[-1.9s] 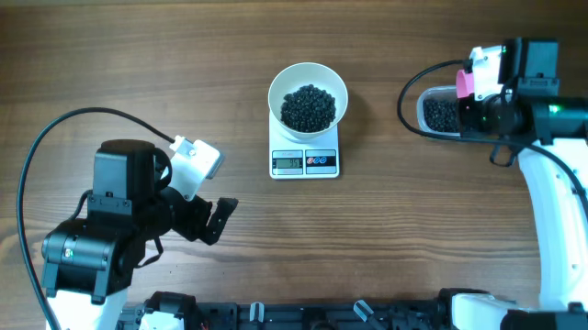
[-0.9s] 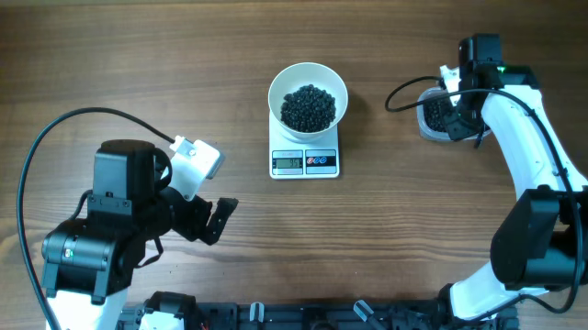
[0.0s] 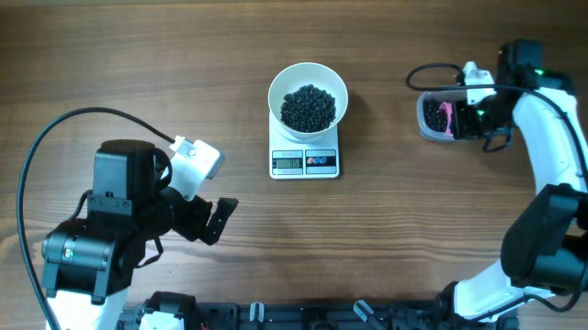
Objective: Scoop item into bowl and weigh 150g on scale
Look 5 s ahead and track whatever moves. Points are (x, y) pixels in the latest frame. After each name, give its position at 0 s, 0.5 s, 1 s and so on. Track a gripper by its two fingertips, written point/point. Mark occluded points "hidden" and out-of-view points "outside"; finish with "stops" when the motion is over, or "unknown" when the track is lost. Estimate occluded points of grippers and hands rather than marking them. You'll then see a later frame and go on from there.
pink scoop with blue handle: (452, 120) (453, 119) (458, 118) (460, 116) (465, 114) (468, 111) (463, 106) (433, 94) (361, 76) (327, 83) (323, 83)
robot's right gripper: (454, 130)/(454, 130) (447, 130)/(448, 130) (461, 127)/(462, 128) (468, 127)/(469, 127) (479, 126)/(479, 127) (477, 122)/(477, 123) (474, 119)/(474, 119) (442, 109)/(441, 109) (368, 84)/(368, 84) (336, 98)/(336, 97) (330, 96)/(330, 95)

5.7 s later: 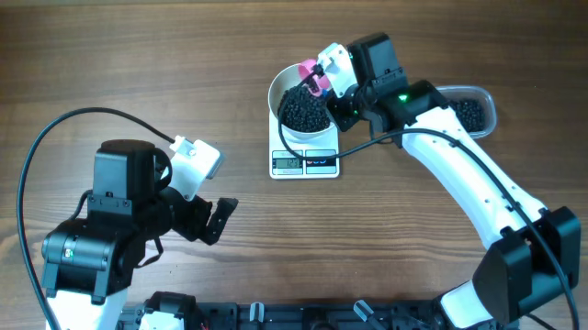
pink scoop with blue handle: (318, 82) (316, 79) hidden hidden (445, 107) (447, 115) (465, 118) (453, 98) (367, 81) (316, 86) (324, 87)
robot's right gripper: (330, 97)/(331, 97) (330, 96)/(331, 95) (352, 88)/(353, 87) (484, 115)/(485, 115) (453, 125)/(454, 125) (448, 126)/(449, 126) (473, 128)/(473, 129) (460, 109)/(460, 109) (353, 98)/(353, 98) (324, 100)/(325, 100) (330, 102)/(331, 102)

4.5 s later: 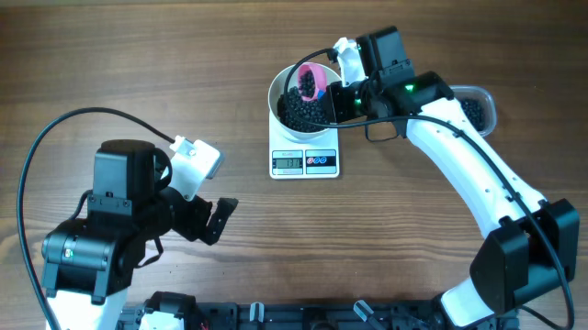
pink scoop with blue handle: (316, 86) (324, 87) (332, 88) (329, 85) (327, 82) (326, 80) (327, 83) (327, 83) (324, 78) (322, 80) (322, 85)
robot's right gripper: (324, 100)/(325, 100) (330, 102)/(331, 102) (336, 103)/(337, 103) (331, 99)/(332, 99) (333, 96)/(334, 96) (329, 95)/(330, 94) (332, 100)/(333, 100) (327, 95)/(328, 95) stops

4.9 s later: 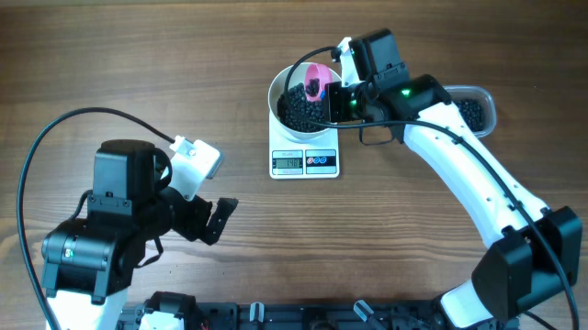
pink scoop with blue handle: (322, 85) (322, 85) (321, 84) (319, 82) (317, 81) (316, 80) (311, 75) (315, 80) (313, 80) (305, 80) (316, 52)
robot's right gripper: (325, 100)/(326, 100) (326, 100)/(327, 100) (325, 100)/(326, 100) (323, 96)/(324, 96) (320, 95)/(321, 95) (320, 95)/(321, 95) (314, 91)/(315, 91) (317, 92)/(318, 92) (317, 95)/(318, 95) (307, 94)/(307, 94) (316, 56)/(317, 57)

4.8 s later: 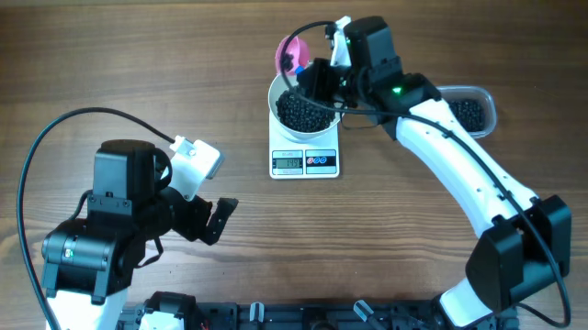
pink scoop with blue handle: (298, 62) (351, 31) (363, 36) (423, 67) hidden hidden hidden hidden hidden (554, 169) (515, 166)
robot's right gripper: (301, 75)/(302, 76) (353, 40)/(353, 41) (364, 49)/(364, 50) (425, 73)/(426, 74) (458, 119)/(459, 119) (461, 116)/(462, 116) (470, 122)/(471, 122) (483, 125)/(484, 124) (501, 113)/(502, 113) (537, 172)/(538, 172) (488, 184)/(488, 185)

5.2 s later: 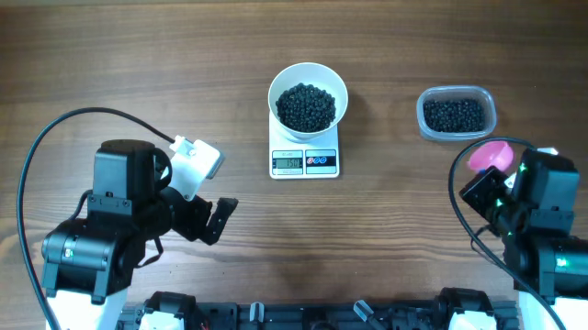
pink scoop with blue handle: (489, 165) (483, 165) (497, 192) (458, 204) (443, 207) (438, 205) (423, 193) (412, 191) (413, 192) (412, 196) (406, 202)
robot's right gripper: (478, 178)/(479, 179) (473, 179)/(474, 180) (485, 208)/(486, 209) (444, 214)/(444, 215) (437, 218)/(437, 219) (433, 215)/(434, 216) (419, 203)/(419, 203) (409, 202)/(410, 202) (410, 201)/(410, 202) (411, 198)/(412, 205) (413, 184)/(412, 218)

